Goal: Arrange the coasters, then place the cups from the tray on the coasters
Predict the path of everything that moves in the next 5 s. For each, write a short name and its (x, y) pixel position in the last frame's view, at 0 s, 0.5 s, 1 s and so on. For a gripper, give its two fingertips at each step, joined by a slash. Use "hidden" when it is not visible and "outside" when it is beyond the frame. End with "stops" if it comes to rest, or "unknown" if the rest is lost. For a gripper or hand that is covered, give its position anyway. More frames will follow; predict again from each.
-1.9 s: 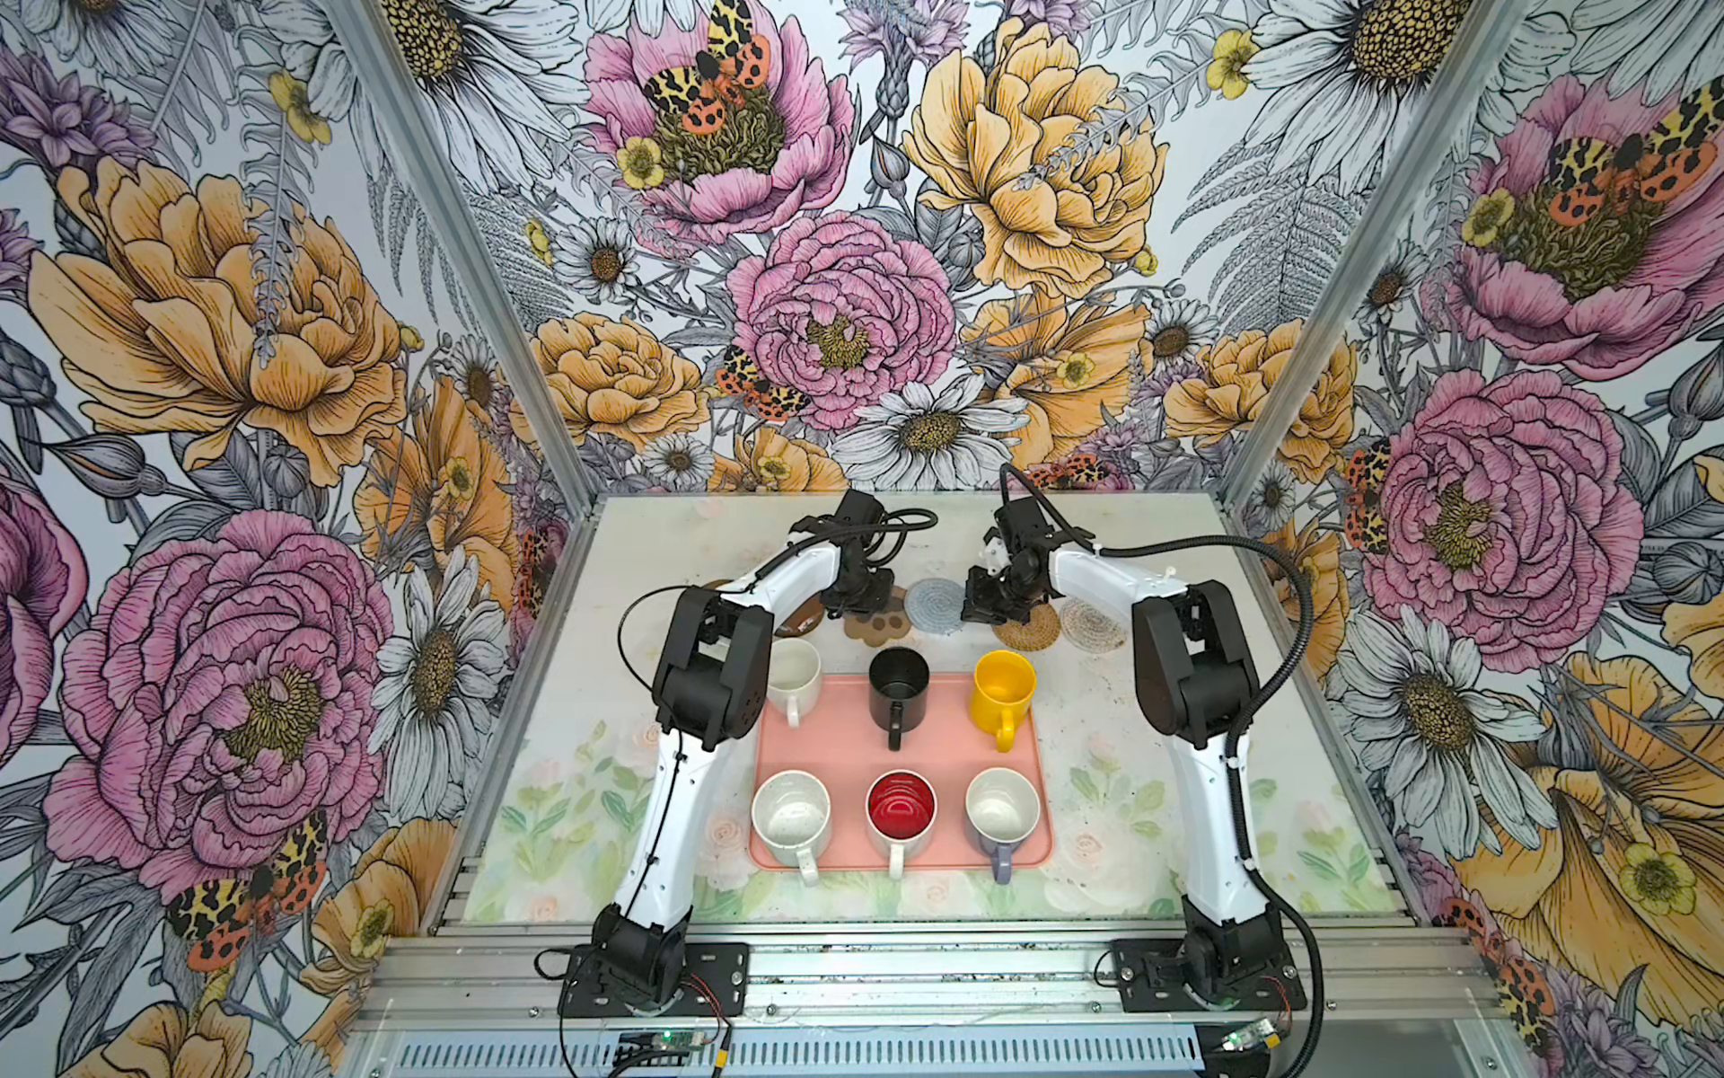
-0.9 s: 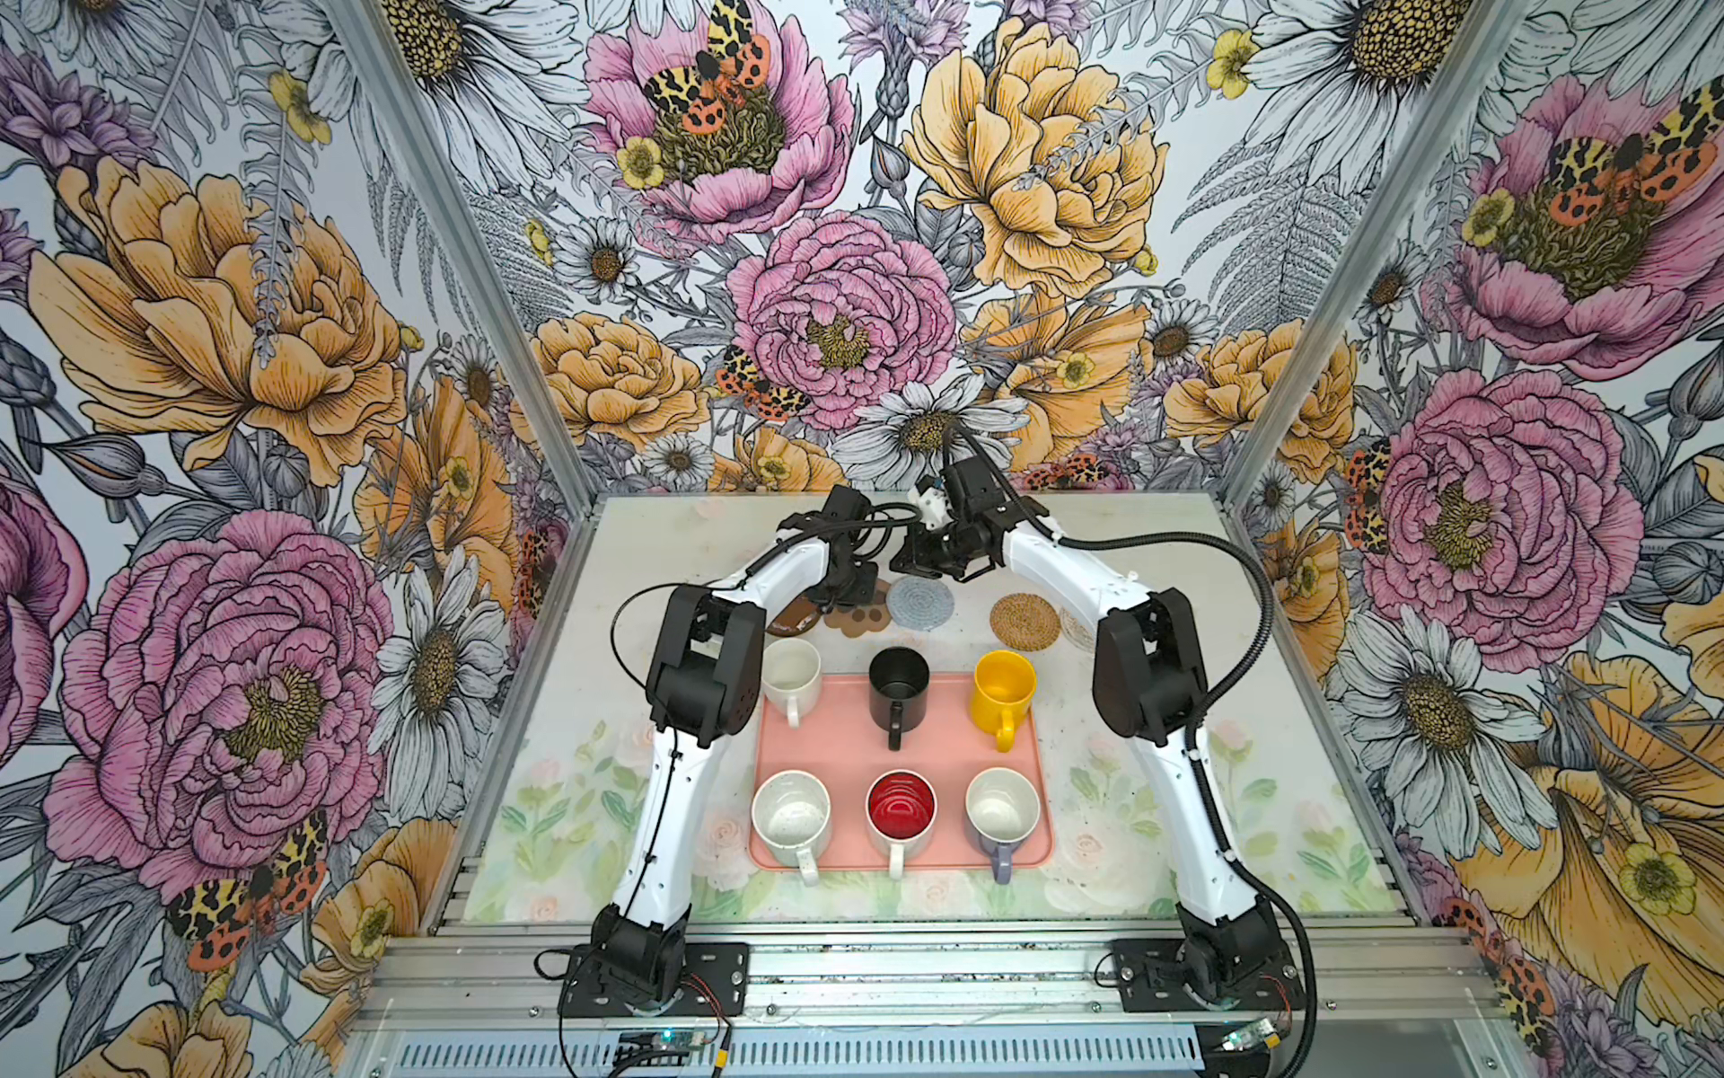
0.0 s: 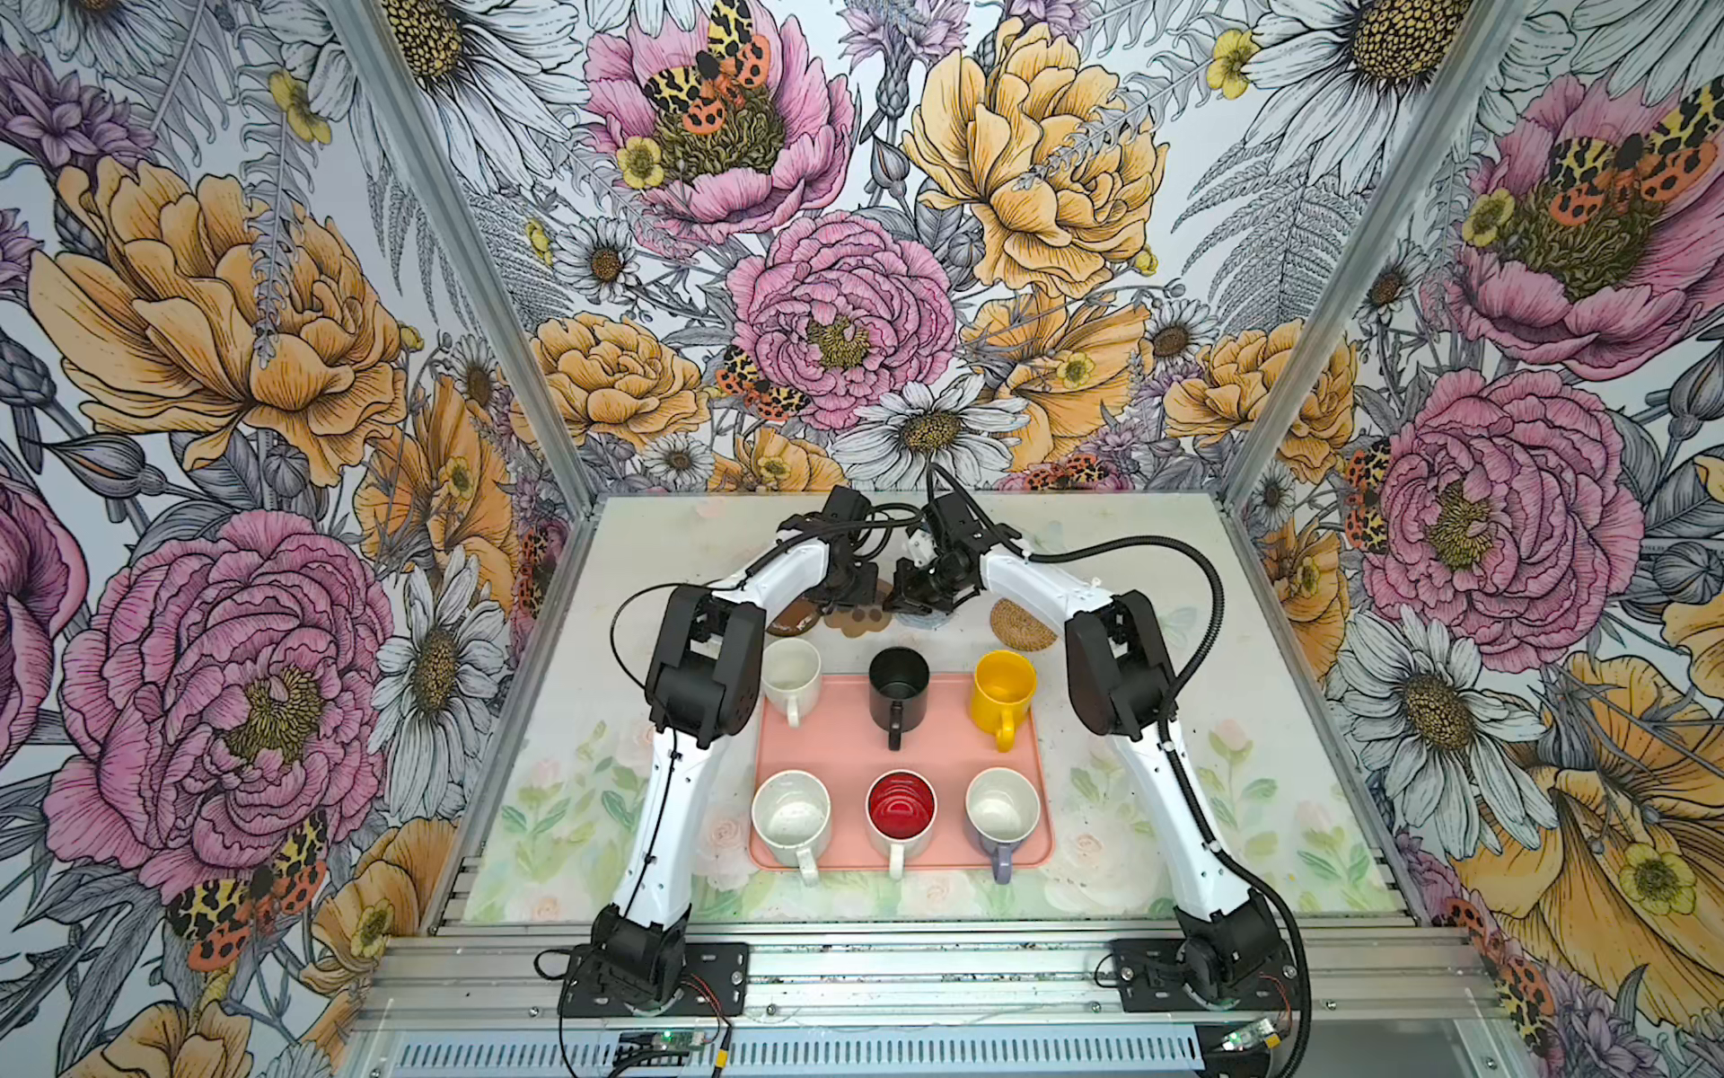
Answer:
left gripper: (849, 604)/(865, 601) (851, 604)/(867, 601) (851, 598)/(867, 596) (849, 571)/(867, 569) (841, 563)/(860, 560) (828, 574)/(846, 571) (823, 574)/(842, 571) (819, 574)/(838, 571) (820, 579)/(839, 576) (831, 598)/(850, 596) (828, 608)/(847, 605)
right gripper: (886, 601)/(900, 609) (914, 608)/(927, 613) (919, 590)/(932, 596) (934, 575)/(945, 582) (942, 577)/(954, 584) (940, 598)/(954, 604) (950, 602)/(964, 608) (976, 593)/(990, 600) (1001, 590)/(1014, 598) (1015, 612)/(1028, 617) (1017, 617)/(1030, 623)

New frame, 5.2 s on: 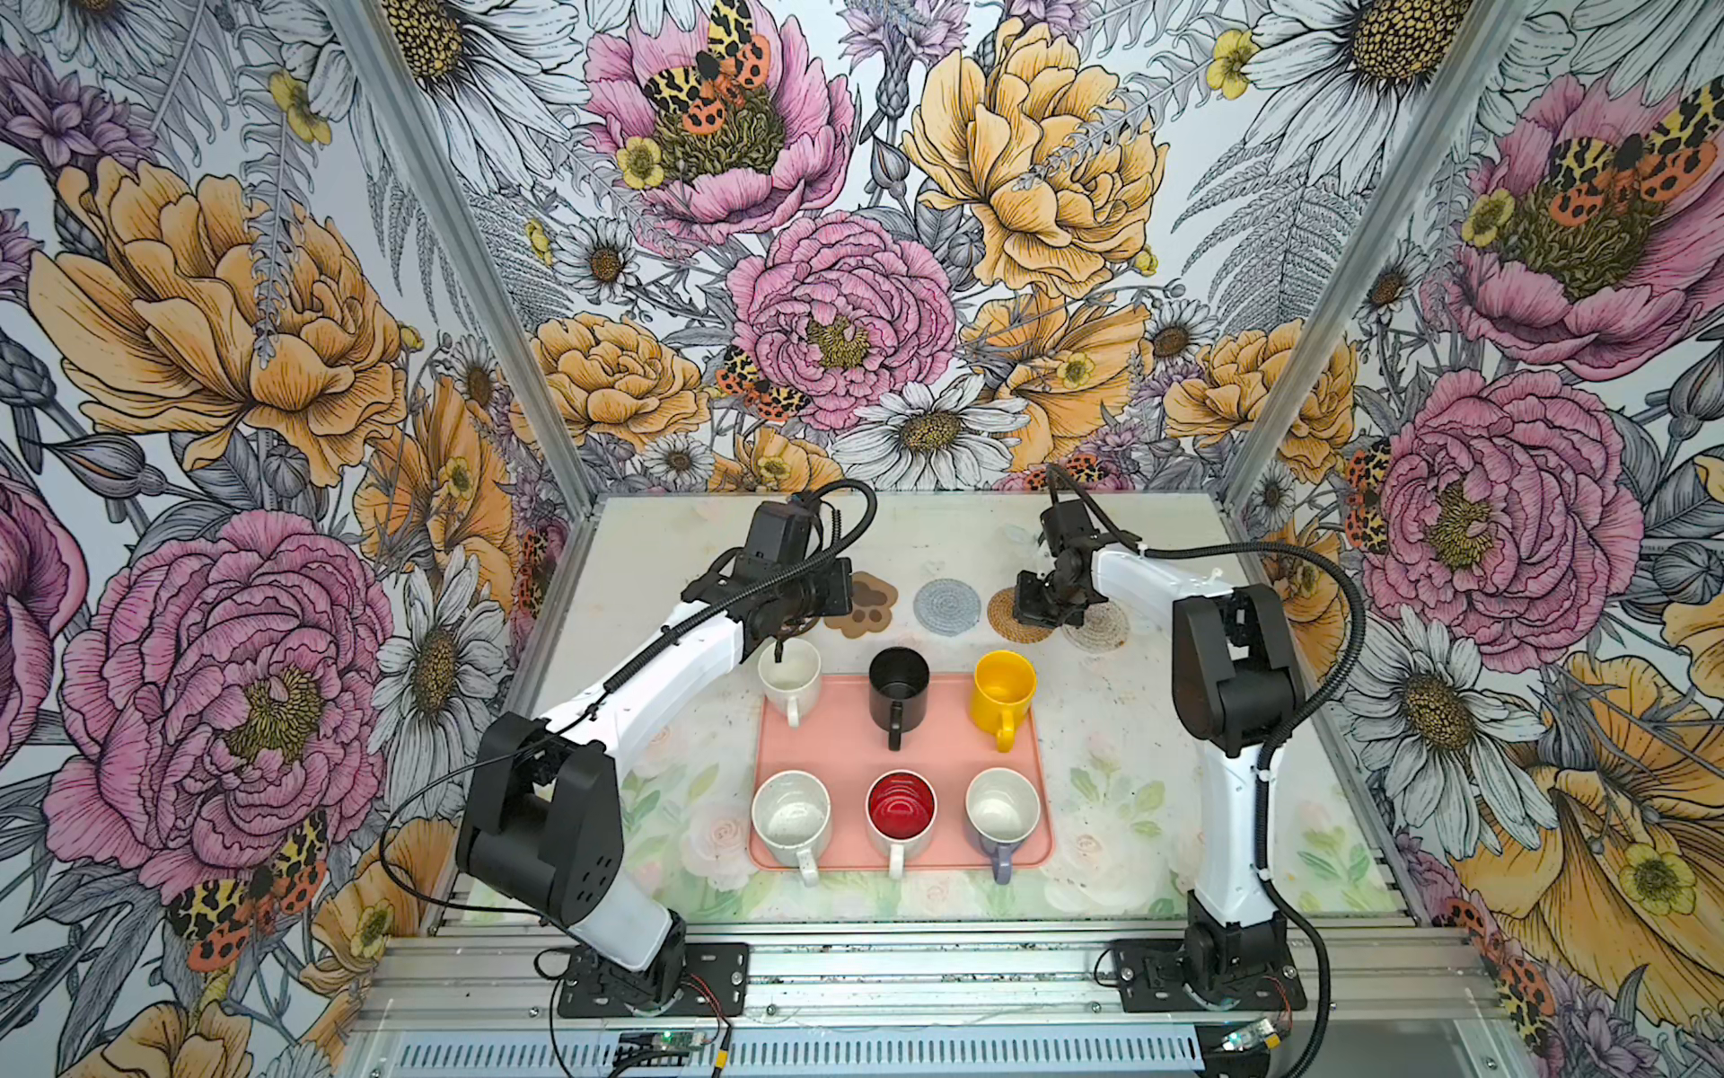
right gripper: (1016, 614)/(1029, 620) (1016, 604)/(1029, 609) (999, 601)/(1013, 606) (999, 601)/(1013, 606) (1024, 585)/(1037, 593) (1085, 613)/(1098, 621) (1081, 617)/(1095, 625) (1073, 602)/(1087, 610) (1066, 597)/(1080, 605) (1060, 596)/(1074, 604) (1059, 585)/(1072, 593)

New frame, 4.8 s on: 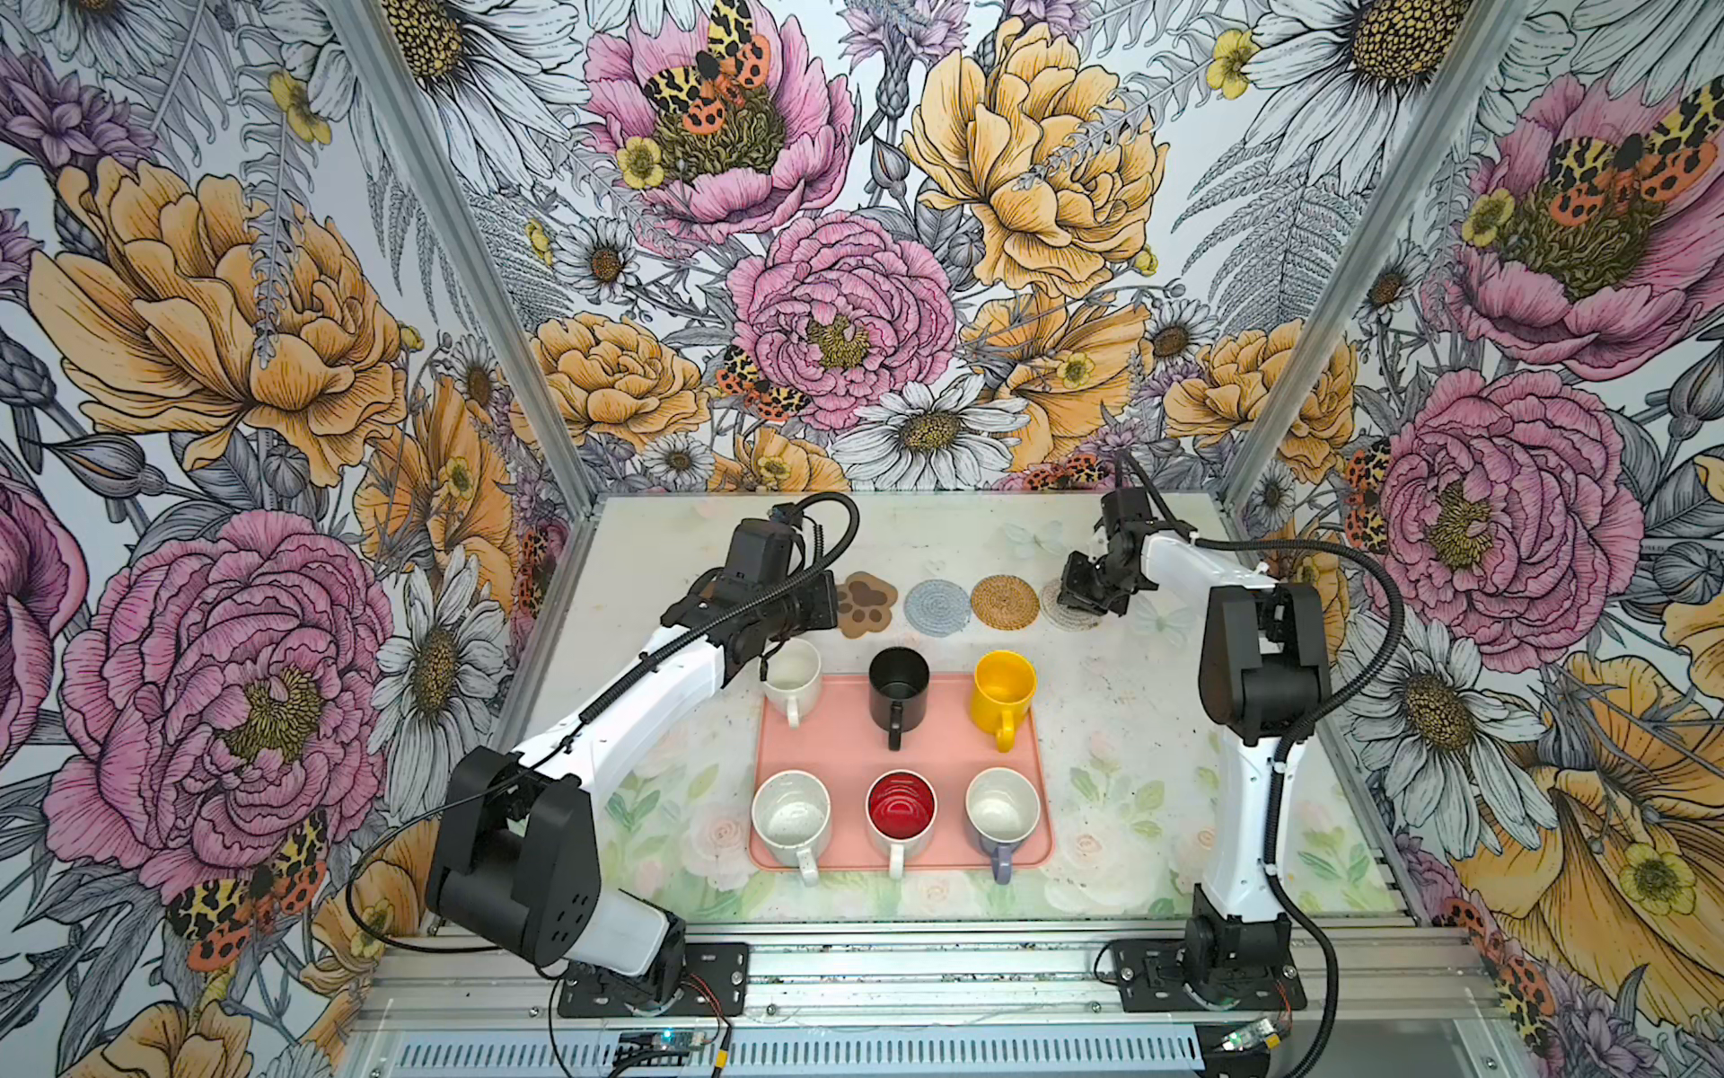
left gripper: (814, 625)/(832, 623) (813, 612)/(834, 609) (823, 571)/(850, 566) (815, 609)/(843, 605) (807, 639)/(837, 636) (799, 639)/(831, 636) stops
right gripper: (1059, 596)/(1072, 604) (1055, 571)/(1068, 581) (1035, 567)/(1046, 584) (1020, 634)/(1032, 655) (1004, 693)/(1020, 715) (989, 722)/(1016, 735) (982, 732)/(1016, 738) (983, 733)/(1016, 736) (992, 733)/(1011, 736) stops

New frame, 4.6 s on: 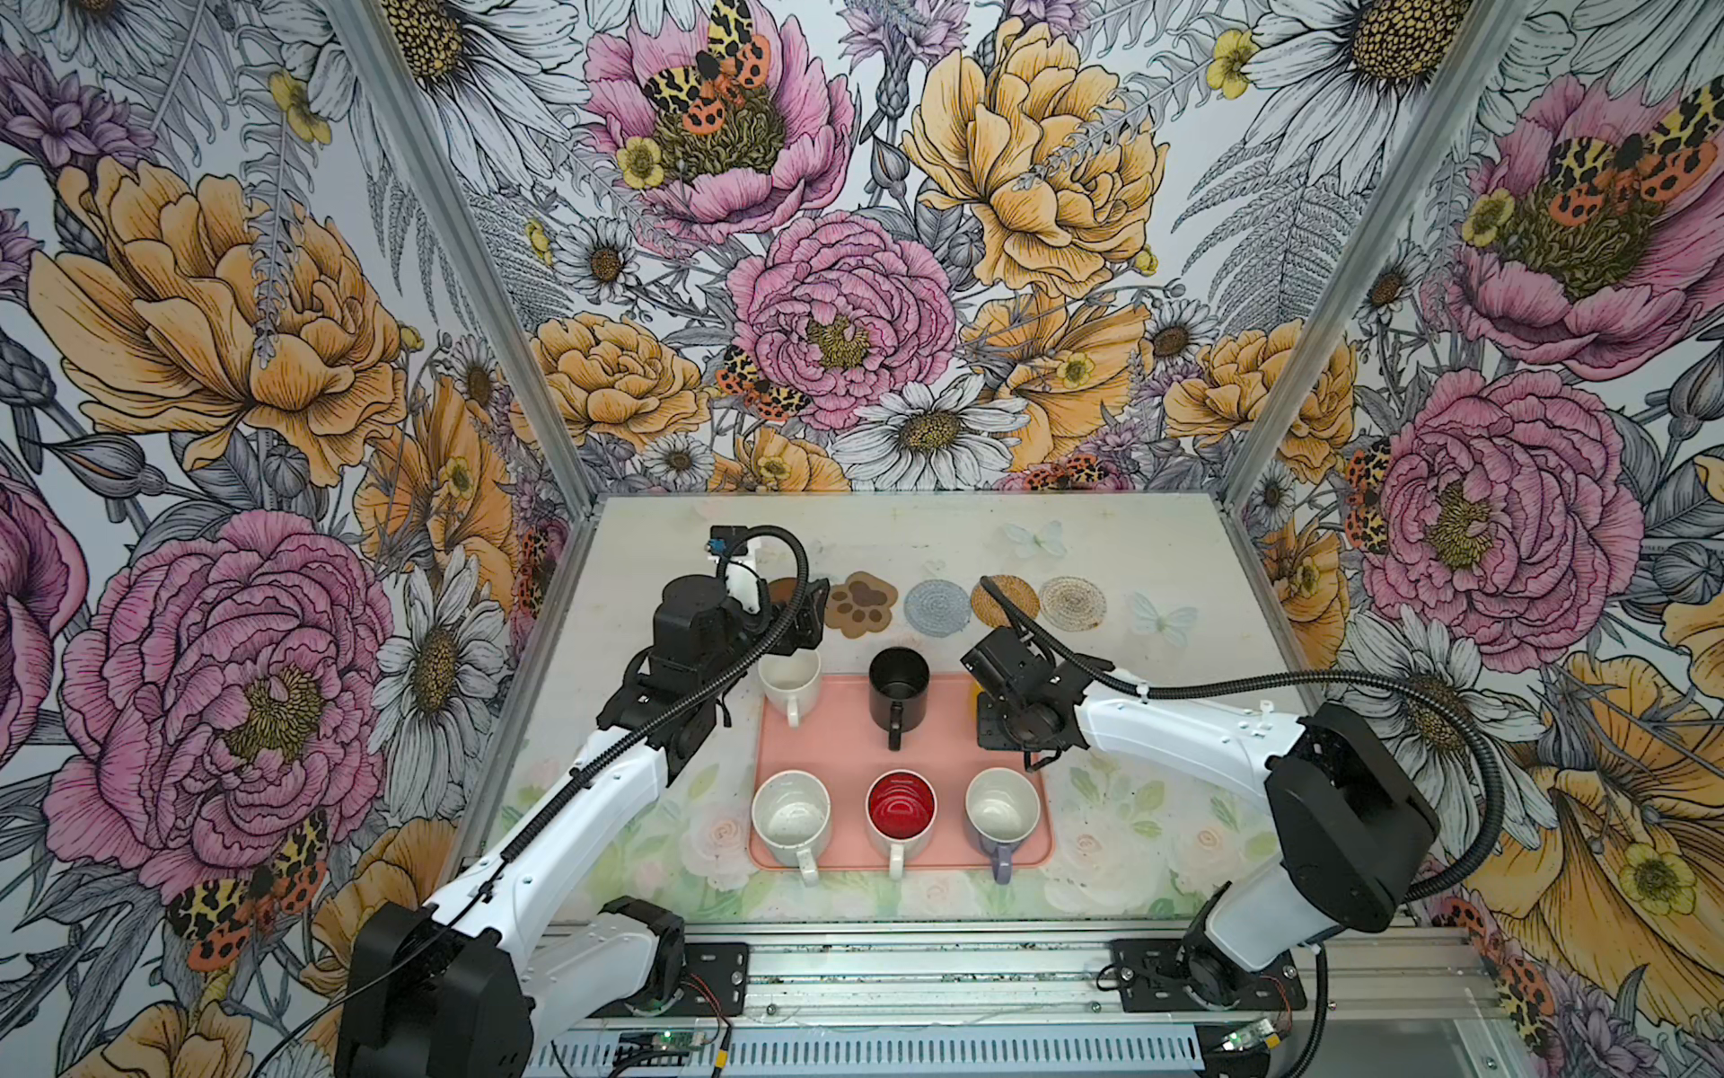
yellow mug: (1002, 693) (1005, 680) (1008, 667) (1024, 628) (1067, 580) stops
right gripper: (997, 733)/(1010, 736) (1001, 720)/(1014, 723) (1005, 707)/(1019, 710) (1024, 671)/(1037, 674) (1069, 620)/(1083, 623) (1078, 611)/(1091, 614) stops

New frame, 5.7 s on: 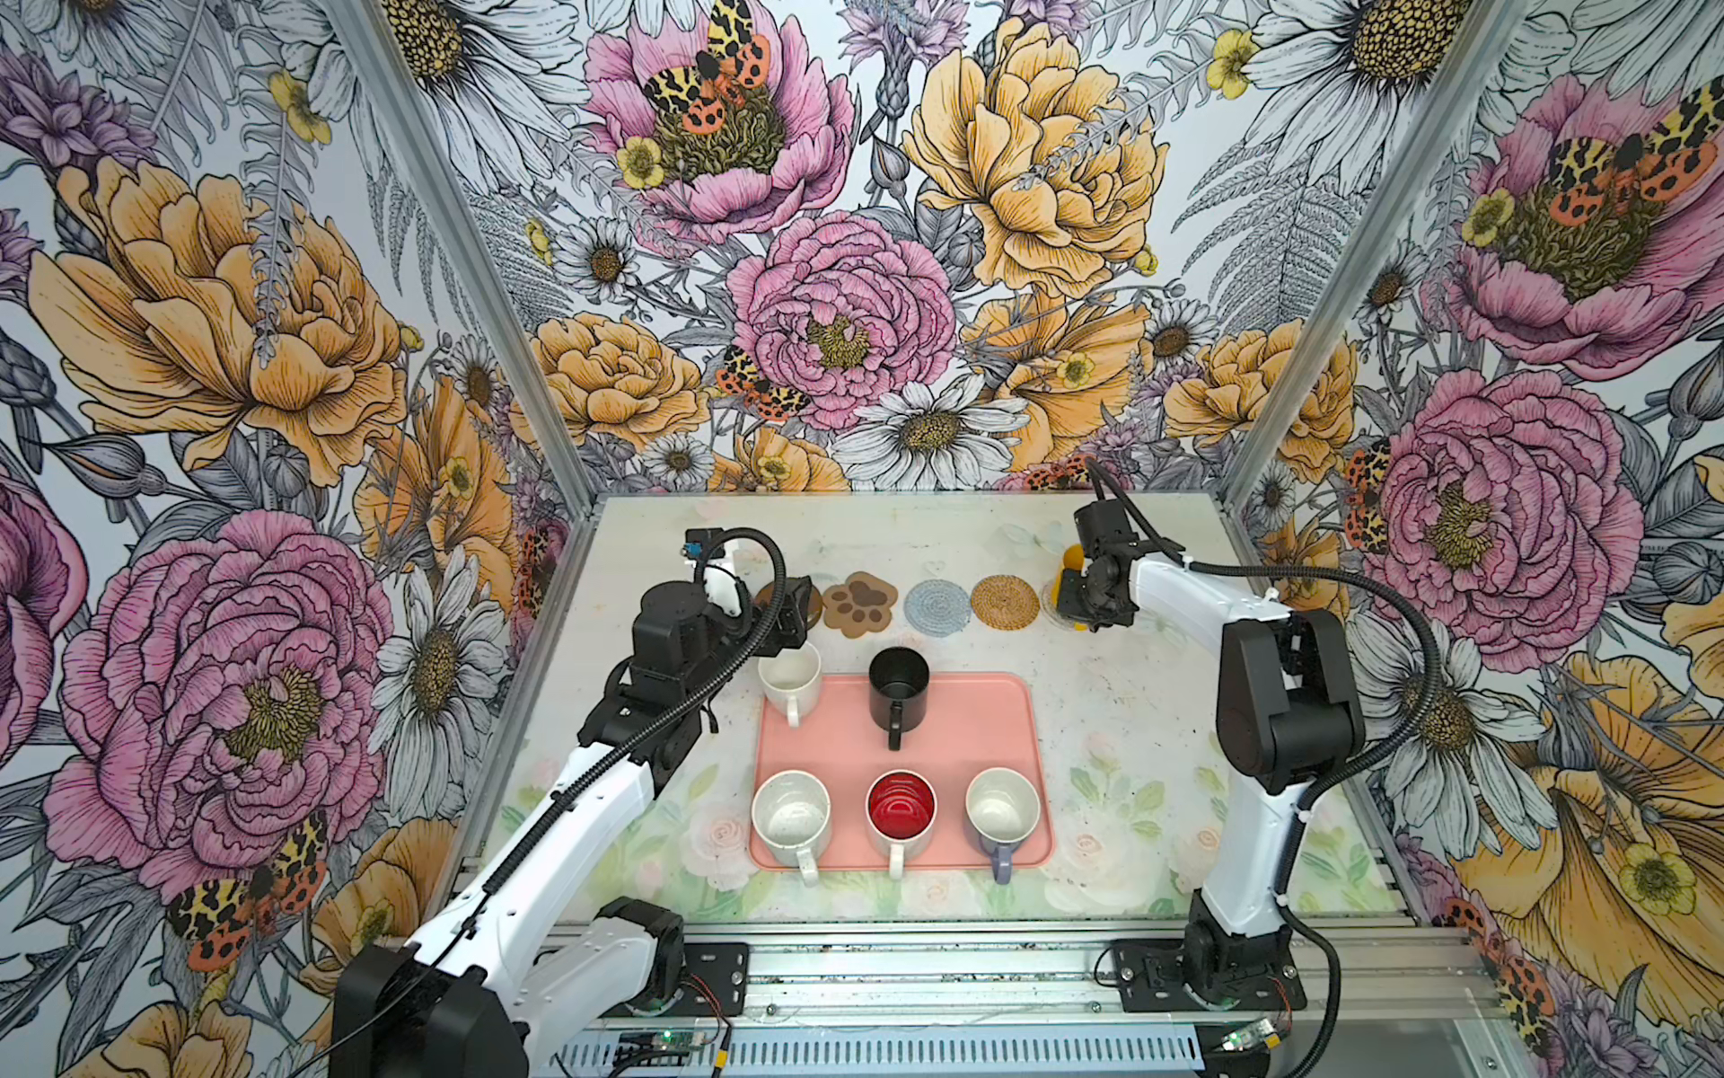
left gripper: (773, 636)/(805, 633) (769, 639)/(801, 636) (765, 643)/(799, 640) (764, 651)/(800, 649) (777, 691)/(816, 691) (776, 710)/(816, 710) (773, 716)/(811, 716) stops
right gripper: (1064, 614)/(1102, 623) (1063, 615)/(1103, 624) (1045, 600)/(1081, 608) (1022, 589)/(1053, 597) (1014, 614)/(1044, 625) (1017, 620)/(1046, 633) (1016, 620)/(1043, 636) stops

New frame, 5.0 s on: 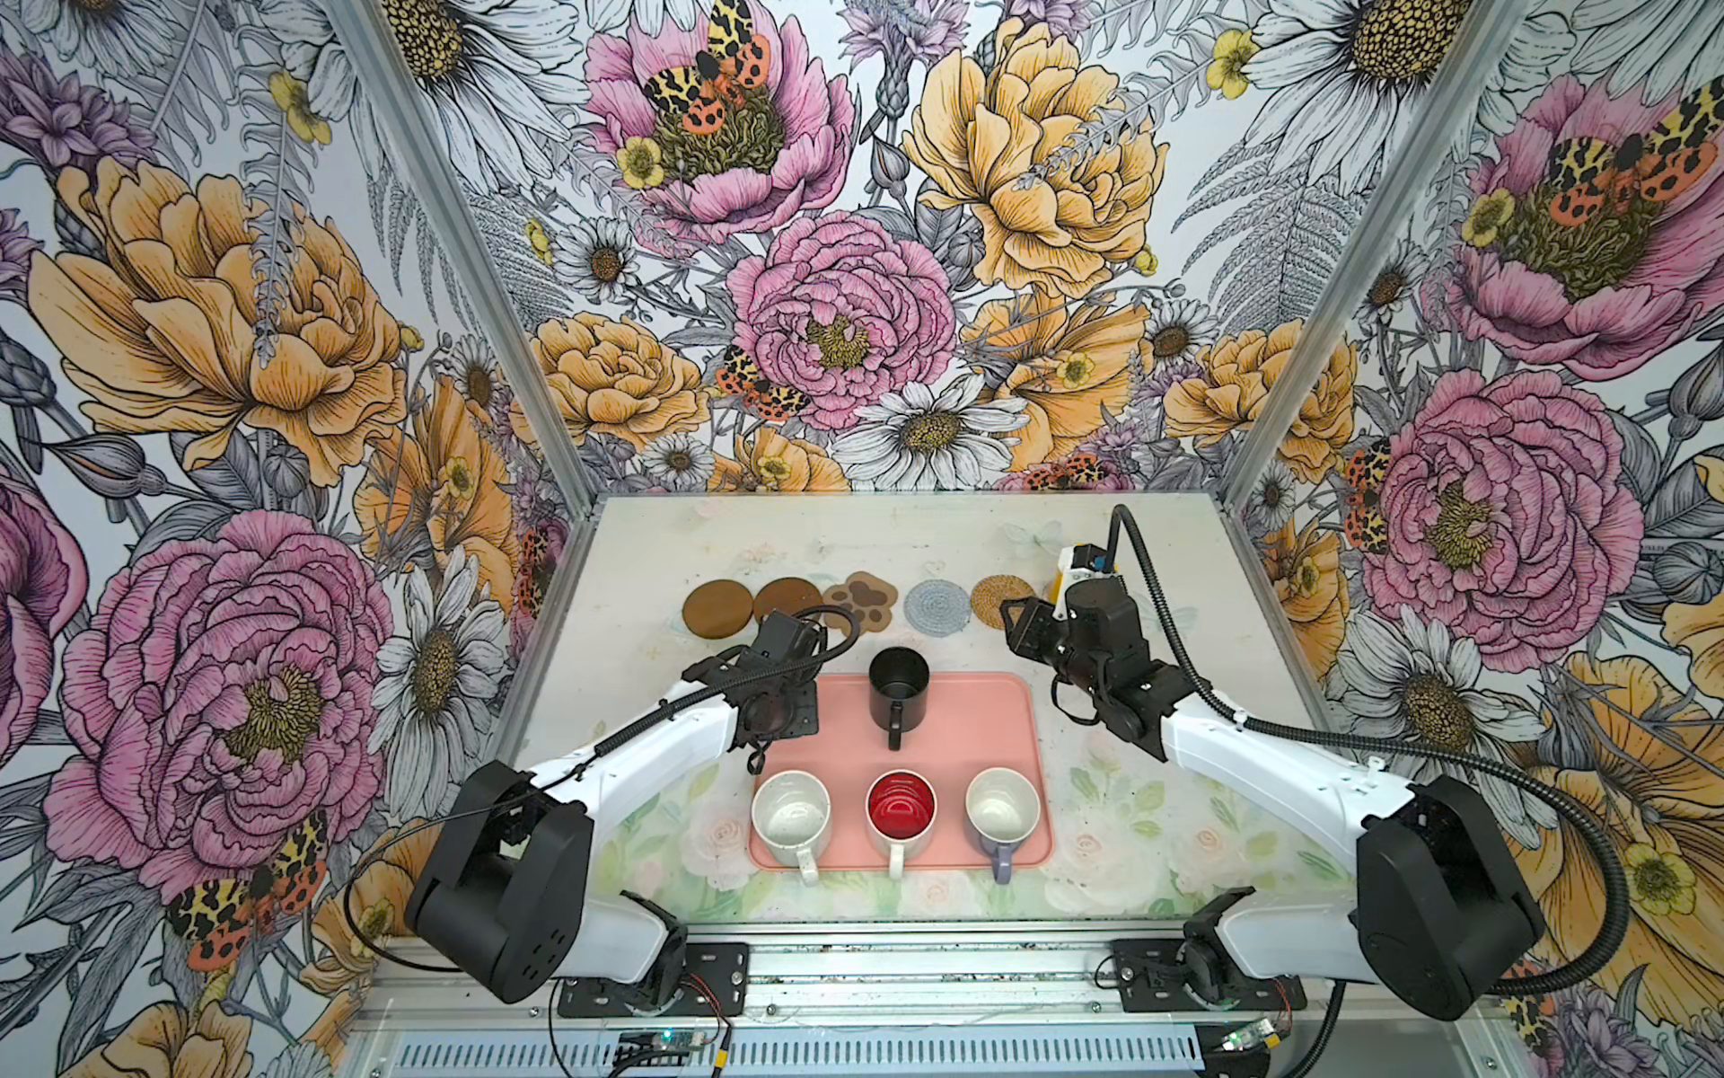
left gripper: (786, 717)/(800, 717) (776, 687)/(789, 687) (768, 641)/(781, 641) (745, 625)/(759, 625) (726, 620)/(739, 620) (723, 620)/(736, 620) (720, 619)/(737, 619) (716, 618)/(741, 618) (712, 617)/(745, 617) (726, 587)/(763, 585) (751, 579)/(789, 577)

